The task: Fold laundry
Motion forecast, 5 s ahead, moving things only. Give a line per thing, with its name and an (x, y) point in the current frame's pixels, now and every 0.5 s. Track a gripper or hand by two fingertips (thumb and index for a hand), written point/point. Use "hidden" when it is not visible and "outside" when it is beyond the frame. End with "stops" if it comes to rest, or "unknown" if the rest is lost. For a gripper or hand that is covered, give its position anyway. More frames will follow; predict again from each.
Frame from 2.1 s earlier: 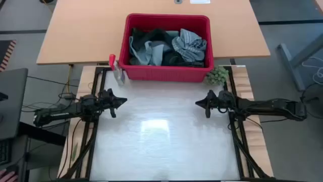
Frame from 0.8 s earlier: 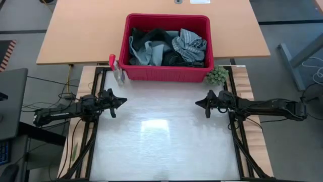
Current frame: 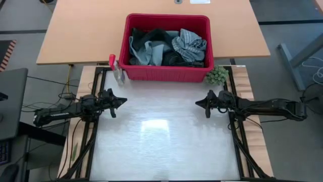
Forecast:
light blue jeans: (150, 51) (150, 51) (150, 51) (150, 51) (150, 51) (150, 51) (150, 51) (150, 51) (150, 51) (148, 49) (153, 34)
black garment: (151, 38) (151, 38) (151, 38) (151, 38) (151, 38) (151, 38) (151, 38) (151, 38) (151, 38) (151, 37) (147, 28)
operator's hand: outside outside outside outside outside outside outside (171, 160)/(164, 155) (168, 161)/(162, 155) (163, 169)/(157, 166) outside
robot's left gripper: (127, 100)/(127, 100) (127, 99)/(127, 99) (127, 101)/(127, 101) (127, 110)/(127, 110) (127, 105)/(127, 106) (130, 100)/(130, 102) (137, 100)/(138, 104) (139, 102)/(140, 107) (139, 102)/(139, 106) (136, 102)/(137, 107) (136, 100)/(137, 104)
robot's right gripper: (195, 103)/(195, 103) (195, 103)/(195, 103) (194, 96)/(194, 96) (192, 90)/(192, 90) (167, 90)/(167, 89) (145, 83)/(145, 82) (143, 62)/(143, 60) (145, 44)/(150, 41) (145, 51)/(150, 47) (147, 35)/(147, 35) outside

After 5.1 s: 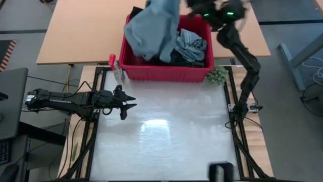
light blue jeans: (154, 30) (179, 47) (183, 83) (184, 111) (184, 120) (172, 110) (170, 107) (169, 105) (168, 103) stops
black garment: (146, 26) (147, 29) (148, 33) (150, 40) (152, 51) stops
robot's left gripper: (136, 100)/(137, 104) (136, 100)/(137, 104) (136, 100)/(137, 104) (135, 98)/(137, 102) (135, 98)/(137, 102) (134, 103)/(135, 107) (132, 105)/(133, 109) (137, 108)/(136, 113) (142, 123)/(140, 127) (145, 123)/(144, 128) (150, 119)/(149, 125)
robot's right gripper: outside outside (195, 94)/(194, 93) (237, 170)/(236, 169) (194, 109)/(194, 108) (167, 84)/(167, 83) (168, 95)/(170, 91) (177, 132)/(178, 124) (174, 151)/(175, 143) (179, 140)/(180, 137) (174, 120)/(174, 120)

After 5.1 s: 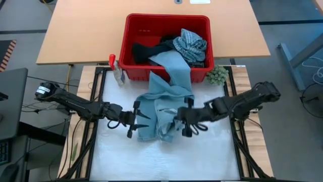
light blue jeans: (167, 101) (166, 101) (165, 101) (164, 101) (155, 96) (147, 95) (148, 101) stops
robot's left gripper: (151, 120)/(149, 126) (158, 112)/(156, 122) (160, 116)/(157, 125) (160, 117)/(160, 118) (141, 78)/(141, 78) (147, 56)/(147, 56) (139, 78)/(139, 78) (129, 75)/(129, 75) (127, 74)/(127, 74) (126, 73)/(126, 73) (128, 76)/(128, 76)
robot's right gripper: (174, 117)/(174, 117) (171, 122)/(171, 122) (166, 123)/(166, 123) (167, 126)/(167, 124) (173, 135)/(173, 130) (168, 131)/(168, 126) (154, 132)/(153, 123) (141, 126)/(142, 118) (139, 115)/(140, 109) (140, 106)/(141, 103) (153, 119)/(153, 119)

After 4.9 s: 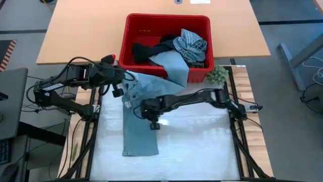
light blue jeans: (149, 100) (149, 100) (149, 100) (149, 99) (151, 101) (156, 106) (161, 110) (165, 110) stops
robot's left gripper: (127, 74)/(127, 74) (129, 75)/(129, 75) (129, 75)/(129, 75) (129, 75)/(129, 75) (129, 76)/(129, 76) (130, 77)/(130, 77) (146, 97)/(146, 97) (149, 115)/(149, 115) (148, 117)/(148, 117) (145, 121)/(145, 121) (143, 120)/(143, 120)
robot's right gripper: (149, 119)/(149, 118) (148, 113)/(148, 108) (147, 109)/(147, 104) (149, 105)/(148, 100) (148, 104)/(146, 100) (151, 106)/(151, 106) (192, 127)/(192, 127) (200, 144)/(199, 139) (192, 150)/(190, 142) (194, 145)/(191, 137) (198, 144)/(193, 137)

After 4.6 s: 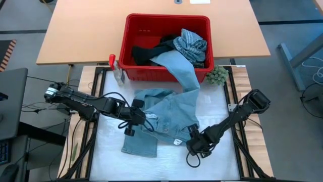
light blue jeans: (168, 110) (167, 110) (167, 110) (164, 109) (164, 108) (173, 108) (179, 125) (191, 139) (153, 104) (148, 113) (144, 120)
robot's left gripper: (144, 120)/(144, 120) (143, 120)/(143, 120) (142, 123)/(142, 123) (146, 126)/(146, 126) (146, 114)/(146, 114) (92, 88)/(92, 88) (75, 110)/(75, 110) (103, 125)/(103, 125) (117, 83)/(117, 83) (121, 109)/(121, 109) (130, 114)/(130, 114)
robot's right gripper: (196, 145)/(192, 138) (198, 142)/(193, 136) (194, 145)/(191, 141) (191, 142)/(191, 141) (212, 112)/(210, 110) (262, 129)/(262, 125) (301, 172)/(302, 168) outside (203, 88)/(204, 82) (200, 89)/(203, 81) (181, 104)/(182, 98)

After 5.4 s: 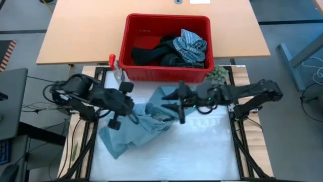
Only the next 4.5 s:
robot's left gripper: (137, 110)/(137, 110) (141, 107)/(141, 107) (143, 108)/(143, 108) (142, 108)/(142, 108) (141, 109)/(141, 109) (142, 104)/(141, 109) (148, 105)/(146, 112) (146, 108)/(146, 108) (133, 104)/(133, 104) (122, 105)/(122, 105)
robot's right gripper: (160, 107)/(160, 100) (155, 105)/(156, 98) (150, 109)/(150, 103) (149, 106)/(149, 106) (155, 102)/(155, 101) (156, 104)/(156, 103) (156, 105)/(156, 105) (156, 105)/(156, 105) (174, 113)/(175, 104) (174, 124)/(175, 116)

